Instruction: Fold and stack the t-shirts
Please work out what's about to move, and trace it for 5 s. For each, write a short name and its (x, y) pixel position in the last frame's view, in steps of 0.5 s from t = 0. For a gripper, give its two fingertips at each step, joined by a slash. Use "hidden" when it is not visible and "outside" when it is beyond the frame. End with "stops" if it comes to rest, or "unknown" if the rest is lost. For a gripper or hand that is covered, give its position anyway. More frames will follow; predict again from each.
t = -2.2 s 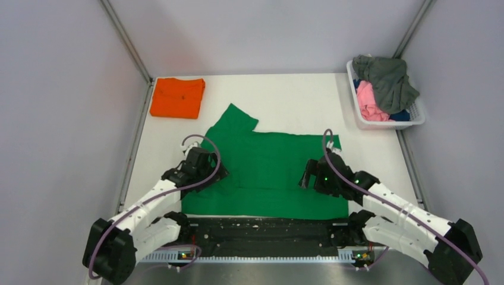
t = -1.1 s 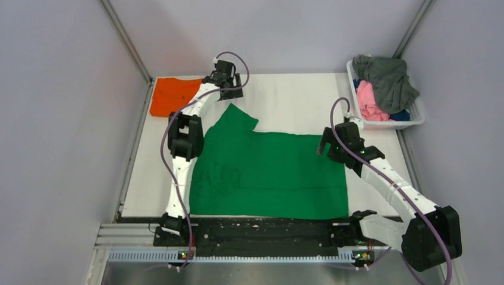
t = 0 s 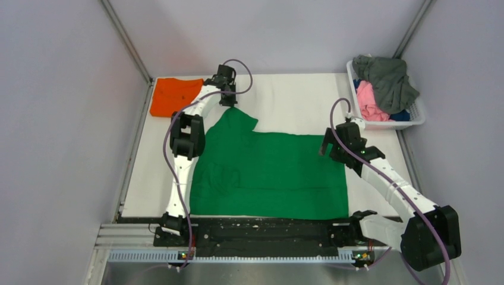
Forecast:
green t-shirt: (264, 170) (264, 171) (264, 171) (264, 173) (265, 175) (266, 178) (267, 183) stops
robot's left gripper: (232, 107)/(232, 107) (235, 114)/(235, 114) (236, 112)/(236, 112) (234, 118)/(234, 118) (233, 123)/(233, 123) (222, 139)/(222, 139) (209, 157)/(209, 157) (205, 176)/(205, 176) (194, 199)/(208, 186) (210, 189)/(226, 175) (211, 184)/(227, 172)
robot's right gripper: (323, 150)/(346, 156) (332, 141)/(350, 149) (329, 133)/(343, 138) (337, 136)/(338, 136) (338, 134)/(338, 134) (339, 138)/(339, 138) (345, 141)/(345, 141) (343, 158)/(344, 158) (337, 168)/(352, 175) (316, 159)/(336, 166) (262, 192)/(277, 187)

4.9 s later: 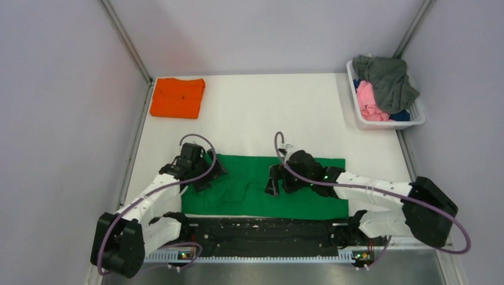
green t-shirt: (266, 187) (266, 187) (266, 187) (266, 187) (265, 187) (266, 185) (270, 171) (272, 150) (268, 142) stops
robot's left gripper: (211, 185)/(227, 172) (209, 184)/(226, 172) (209, 184)/(225, 172) (207, 186)/(223, 173) (203, 188)/(221, 176) (214, 180)/(230, 168) (228, 147)/(244, 136) (269, 98)/(279, 86) (271, 95)/(281, 83) (249, 122)/(268, 114) (228, 195)/(245, 190)
robot's right gripper: (265, 191)/(280, 186) (237, 201)/(245, 198) (239, 198)/(242, 197) (244, 199)/(244, 199) (243, 198)/(260, 193) (289, 171)/(311, 171) (290, 174)/(311, 172) (259, 188)/(276, 180) (257, 178)/(275, 172) (285, 181)/(306, 180) (289, 191)/(308, 191)

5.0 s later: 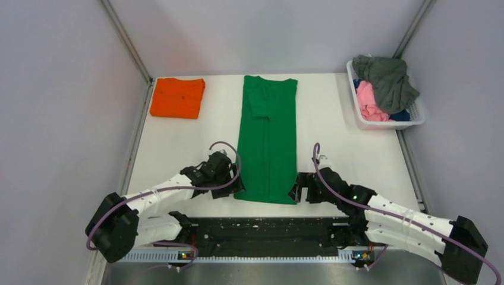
green t-shirt: (267, 141) (267, 142) (267, 149) (266, 146) (267, 133) stops
robot's left gripper: (229, 194)/(245, 189) (238, 193)/(238, 193) (244, 208)/(244, 208) (250, 184)/(250, 184) (244, 148)/(244, 148) (242, 142)/(242, 142) (243, 133)/(243, 133) (232, 132)/(247, 121) (229, 169)/(244, 160) (239, 168)/(244, 164) (242, 164)/(242, 164)
robot's right gripper: (289, 193)/(307, 192) (287, 199)/(294, 199) (289, 211)/(290, 211) (287, 187)/(287, 187) (291, 153)/(291, 153) (290, 137)/(290, 137) (291, 131)/(291, 132) (283, 123)/(300, 129) (289, 158)/(305, 164) (291, 164)/(301, 168) (295, 167)/(295, 167)

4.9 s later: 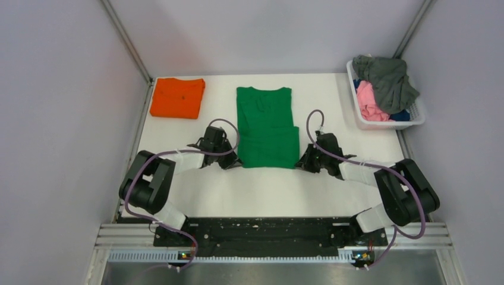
green t-shirt: (267, 128) (265, 143) (263, 146) (262, 142) (261, 139) stops
robot's left gripper: (242, 164)/(242, 164) (238, 178)/(238, 178) (232, 172)/(232, 172) (225, 144)/(225, 144) (228, 125)/(228, 125) (235, 116)/(235, 116) (222, 109)/(237, 98) (239, 146)/(254, 137) (235, 155)/(250, 145) (211, 134)/(229, 125) (224, 136)/(240, 129)
robot's right gripper: (295, 166)/(295, 166) (297, 175)/(297, 175) (292, 161)/(292, 161) (292, 145)/(292, 145) (294, 128)/(294, 128) (294, 120)/(294, 120) (290, 105)/(302, 113) (273, 138)/(284, 145) (278, 145)/(291, 152) (315, 132)/(335, 136) (320, 140)/(341, 145)

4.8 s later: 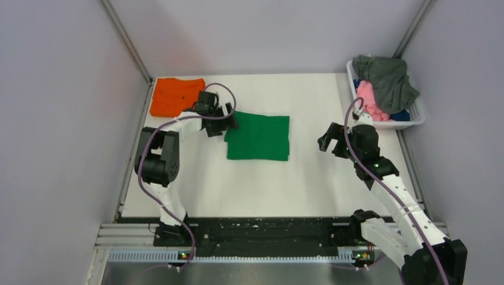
green t-shirt: (257, 136) (263, 136) (256, 132) (226, 113) (194, 95) (184, 91) (184, 93) (180, 97) (176, 98) stops
robot's left gripper: (222, 134)/(239, 127) (237, 134)/(244, 132) (236, 127)/(236, 127) (202, 97)/(202, 97) (176, 76)/(176, 76) (171, 68)/(171, 68) (162, 78)/(162, 78) (154, 88)/(154, 88) (143, 98)/(160, 89) (172, 114)/(190, 102) (191, 149)/(210, 141)
robot's right gripper: (320, 140)/(341, 145) (321, 140)/(342, 145) (323, 139)/(345, 145) (329, 139)/(351, 145) (330, 138)/(353, 145) (331, 138)/(354, 145) (332, 138)/(355, 145) (333, 138)/(356, 146) (333, 139)/(356, 146) (329, 141)/(351, 147) (330, 149)/(351, 158)

